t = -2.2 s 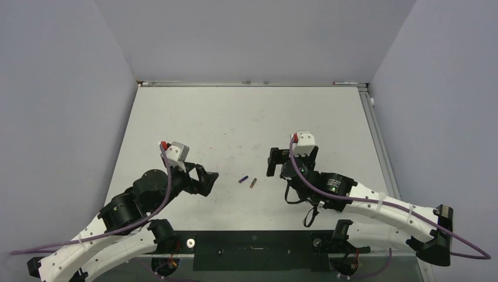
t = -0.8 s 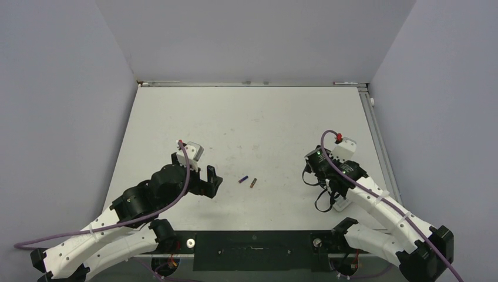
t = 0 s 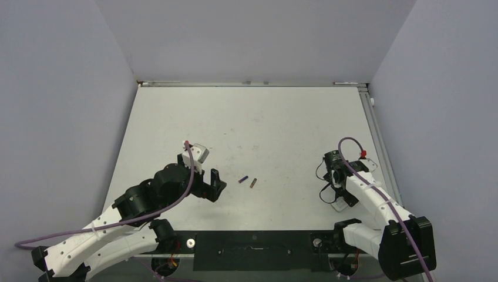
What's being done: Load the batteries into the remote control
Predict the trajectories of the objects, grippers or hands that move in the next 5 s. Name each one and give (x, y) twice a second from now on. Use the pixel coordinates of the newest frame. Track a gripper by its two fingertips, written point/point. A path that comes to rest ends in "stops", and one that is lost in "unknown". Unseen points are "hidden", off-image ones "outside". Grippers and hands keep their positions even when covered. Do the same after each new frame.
white remote control: (347, 200) (347, 200) (346, 200) (345, 198) (341, 195) (332, 190) (320, 184) (305, 178) (284, 172) (262, 183) (253, 190)
robot's left gripper: (206, 173)/(226, 183) (207, 174)/(227, 185) (207, 174)/(227, 185) (208, 175)/(228, 185) (208, 174)/(228, 185) (208, 174)/(228, 185) (208, 175)/(229, 186) (208, 175)/(228, 184) (213, 172)/(232, 179) (226, 178)/(242, 182) (231, 188)/(244, 191)
robot's right gripper: (334, 184)/(350, 201) (338, 185)/(352, 203) (336, 187)/(349, 204) (335, 186)/(346, 201) (336, 188)/(343, 197) (326, 183)/(334, 191) (314, 176)/(323, 183) (300, 174)/(310, 176) (278, 174)/(288, 170) (260, 188)/(267, 178) (249, 202)/(253, 190)

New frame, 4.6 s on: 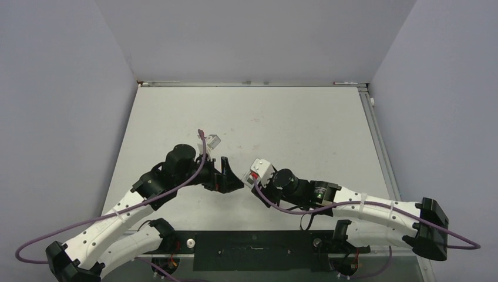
white remote control: (256, 187) (252, 192) (249, 197) (247, 199) (247, 199) (244, 196) (241, 191) (237, 189) (235, 189) (237, 188) (240, 187)
robot's left gripper: (229, 180)/(244, 184) (231, 191)/(243, 193) (236, 198)/(243, 199) (241, 200)/(243, 200) (242, 200)/(243, 200) (241, 196)/(241, 196) (234, 191)/(235, 190) (230, 190)/(231, 188) stops
robot's right gripper: (256, 193)/(262, 182) (247, 205)/(251, 193) (246, 209)/(250, 196) (246, 210)/(249, 196) (246, 209)/(250, 196) (247, 206)/(255, 188) (249, 203)/(255, 184) (243, 203)/(247, 185) (238, 200)/(240, 186) (239, 194)/(240, 186) (239, 191)/(239, 187)

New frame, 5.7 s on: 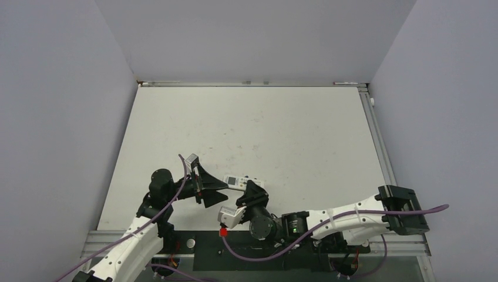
white remote control: (244, 184) (250, 179) (251, 176) (253, 174) (254, 182) (251, 197) (247, 199) (243, 199) (243, 201) (242, 200) (241, 197)
robot's left gripper: (228, 196)/(228, 186) (227, 195)/(229, 185) (226, 190)/(229, 185) (223, 185)/(228, 187) (224, 186)/(232, 193) (227, 190)/(234, 200) (234, 194)/(236, 203) (235, 196)/(236, 202) (236, 199)/(236, 200) (236, 198)/(236, 199) (235, 194)/(235, 195)
robot's right gripper: (247, 185)/(248, 182) (256, 180)/(258, 176) (256, 181)/(259, 176) (256, 180)/(258, 176) (257, 190)/(258, 187) (253, 204)/(254, 201) (248, 204)/(248, 202) (244, 206)/(244, 203) (244, 208)/(243, 205) (244, 207)/(244, 202) (250, 193)/(255, 185)

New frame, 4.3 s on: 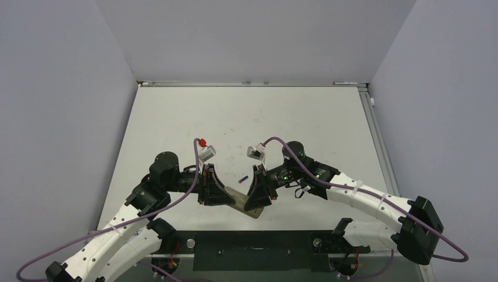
white remote control: (243, 202) (242, 198) (239, 193) (236, 188) stops
robot's left gripper: (236, 199)/(236, 200) (235, 194)/(236, 196) (234, 192)/(235, 193) (231, 187)/(232, 188) stops
robot's right gripper: (244, 208)/(243, 205) (247, 200)/(250, 193) (261, 180)/(269, 173) (264, 183)/(273, 178) (257, 184)/(264, 181) (247, 185)/(255, 183) (241, 187)/(251, 185) (239, 188)/(251, 186) (237, 189)/(249, 188) stops

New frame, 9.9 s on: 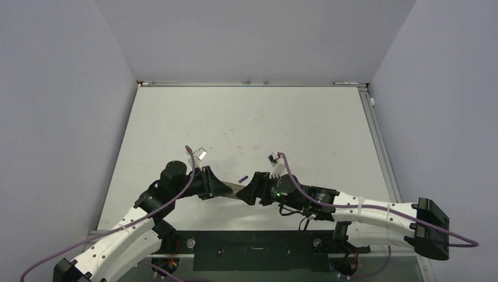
white remote control: (237, 191) (235, 191) (235, 190) (235, 191) (234, 193) (232, 194) (230, 194) (231, 193) (235, 194) (241, 196) (246, 196)
robot's left gripper: (231, 191)/(232, 190) (229, 191)/(230, 190) (229, 189)/(231, 189) (230, 192)/(231, 192) (230, 193)/(232, 192) (229, 192)/(231, 191) (228, 194)/(230, 193) (226, 193)/(229, 192) (232, 193)/(234, 193) (237, 192)/(238, 191) (241, 196)/(242, 195)
robot's right gripper: (237, 195)/(249, 193) (236, 196)/(247, 194) (237, 194)/(248, 193) (237, 191)/(248, 190) (240, 194)/(251, 194) (242, 195)/(254, 195) (247, 195)/(258, 196) (253, 194)/(265, 194) (258, 192)/(272, 191) (263, 192)/(278, 190) (264, 191)/(279, 190)

